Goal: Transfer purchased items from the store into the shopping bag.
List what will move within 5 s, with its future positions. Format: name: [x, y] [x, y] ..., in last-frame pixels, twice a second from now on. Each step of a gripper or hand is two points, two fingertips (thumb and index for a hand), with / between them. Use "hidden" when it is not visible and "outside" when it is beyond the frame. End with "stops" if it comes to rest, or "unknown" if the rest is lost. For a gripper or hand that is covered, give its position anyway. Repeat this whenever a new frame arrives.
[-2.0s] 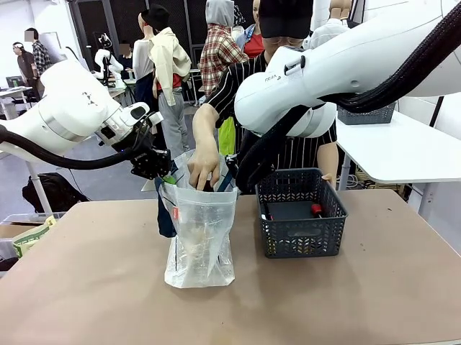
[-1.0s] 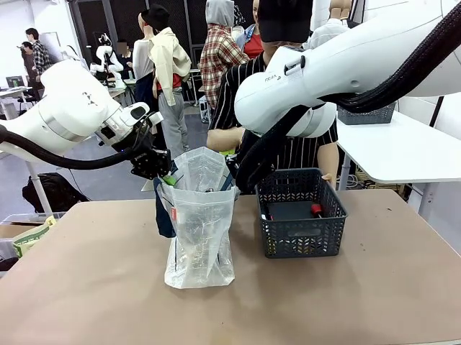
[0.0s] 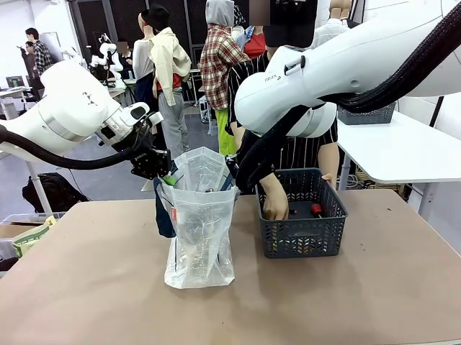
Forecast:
yellow-handled tool: [274, 234] [296, 219] [308, 213] [305, 215] [302, 204] [254, 168] [207, 132] [199, 206] [193, 265] stops
slim black and red tool: [282, 212] [277, 207] [281, 207] [283, 207] [280, 195] [246, 162] [212, 129] hidden hidden hidden hidden
small orange and silver tool: [306, 246] [308, 236] stops
hand on the left: [286, 218]/[279, 225] [296, 203]/[291, 218] [299, 205]/[294, 215] [299, 205]/[294, 213] [295, 195]/[290, 200] [255, 162]/[247, 167] [215, 129]/[205, 134] [235, 139]/[227, 146] [258, 153]/[252, 161] [296, 186]/[290, 194] [320, 209]/[316, 218]

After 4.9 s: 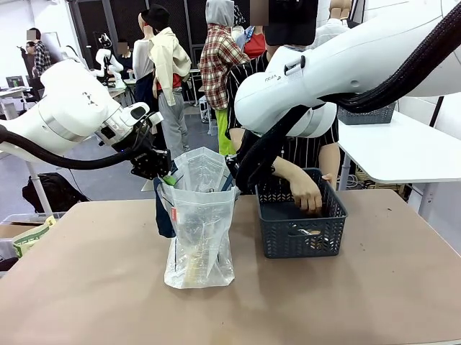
dark gray plastic basket: [300, 213] [300, 213] [300, 213] [300, 213] [300, 213] [300, 213] [301, 212] [315, 191] [334, 161] [340, 141] [353, 130]
hand on the left: [321, 206]/[317, 214] [319, 222]/[313, 234] [321, 213]/[313, 220] [276, 190]/[264, 196] [232, 166]/[215, 172] [233, 154]/[225, 161] [252, 179]/[250, 192] [271, 172]/[275, 187] [291, 144]/[300, 156] [306, 127]/[319, 140] [328, 122]/[343, 132]
hand on the right: [322, 178]/[334, 190] [322, 178]/[334, 190] [322, 178]/[334, 190] [322, 178]/[334, 190] [322, 178]/[334, 190] [322, 178]/[334, 190] [319, 173]/[330, 184] [318, 155]/[328, 165] [320, 133]/[328, 141] [322, 119]/[330, 127] [328, 114]/[338, 120]
robot's left gripper: [173, 185]/[173, 185] [173, 185]/[173, 185] [173, 185]/[173, 185] [173, 185]/[173, 185] [173, 185]/[173, 185] [173, 185]/[173, 185] [173, 185]/[173, 185] [173, 185]/[173, 185] [184, 179]/[184, 179] [193, 177]/[193, 177] [198, 171]/[197, 172]
robot's right gripper: [239, 190]/[238, 190] [239, 190]/[238, 190] [239, 190]/[238, 190] [239, 190]/[238, 190] [239, 190]/[238, 190] [239, 190]/[238, 190] [239, 190]/[238, 190] [239, 190]/[238, 190] [232, 186]/[232, 186] [215, 178]/[215, 178] [204, 178]/[204, 178]

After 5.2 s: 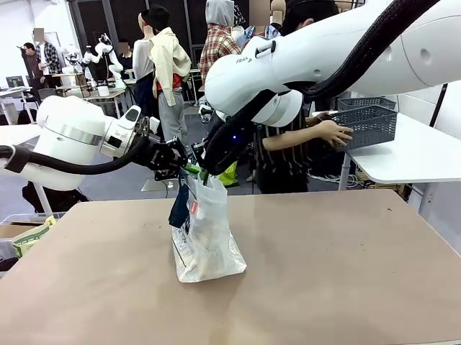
dark gray plastic basket: [359, 127] [383, 130] [406, 132] [412, 136] stops
hand on the left: [337, 122]/[353, 130] [361, 124]/[377, 132] [385, 125]/[402, 134] [391, 129]/[407, 140] [392, 129]/[409, 141] [393, 129]/[409, 142] [393, 129]/[408, 142] [393, 129]/[409, 140] [389, 132]/[400, 139] [373, 135]/[379, 141] [364, 139]/[370, 144]
hand on the right: [331, 113]/[341, 119] [349, 113]/[358, 121] [368, 114]/[375, 123] [371, 118]/[379, 128] [372, 119]/[381, 129] [372, 119]/[381, 129] [372, 119]/[381, 129] [374, 118]/[381, 129] [365, 108]/[366, 116] outside outside
robot's left gripper: [199, 171]/[198, 173] [203, 166]/[198, 175] [205, 159]/[198, 174] [205, 161]/[198, 176] [208, 162]/[201, 178] [210, 163]/[203, 178] [208, 172]/[207, 175] stops
robot's right gripper: [203, 178]/[202, 178] [202, 178]/[202, 178] [200, 180]/[200, 180] [197, 181]/[197, 181] [196, 183]/[196, 183] [193, 185]/[193, 185] [193, 185]/[193, 185] [193, 186]/[193, 186] [199, 184]/[186, 183] [209, 170]/[181, 168] [255, 153]/[223, 150]

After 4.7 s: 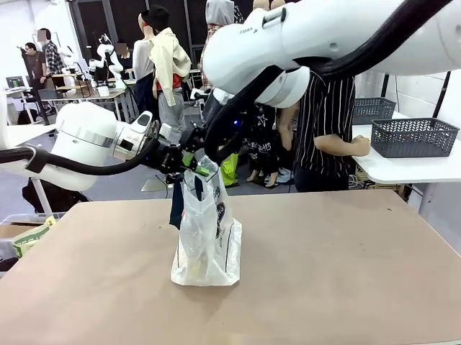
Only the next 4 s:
translucent white shopping bag: [204, 226] [204, 224] [204, 224] [202, 222] [176, 205] [98, 204] [49, 223] [55, 233] [61, 236]
dark gray plastic basket: [415, 137] [415, 137] [415, 137] [408, 134] stops
hand on the left: [364, 137]/[370, 142] [364, 140]/[370, 144] [364, 140]/[370, 144] [362, 141]/[368, 146] [370, 149]/[375, 154] stops
hand on the right: outside outside outside [355, 125]/[361, 115] [348, 137]/[354, 134] [349, 141]/[355, 138] stops
robot's left gripper: [209, 175]/[208, 176] [207, 175]/[207, 176] [207, 176]/[206, 177] [202, 174]/[202, 175] [169, 158]/[169, 159] [95, 155]/[94, 155] [33, 167]/[32, 168] [41, 181]/[39, 181] [42, 159]/[23, 165]
robot's right gripper: [219, 164]/[188, 161] [297, 142]/[263, 137] [392, 152]/[353, 145] [409, 161]/[369, 152] stops

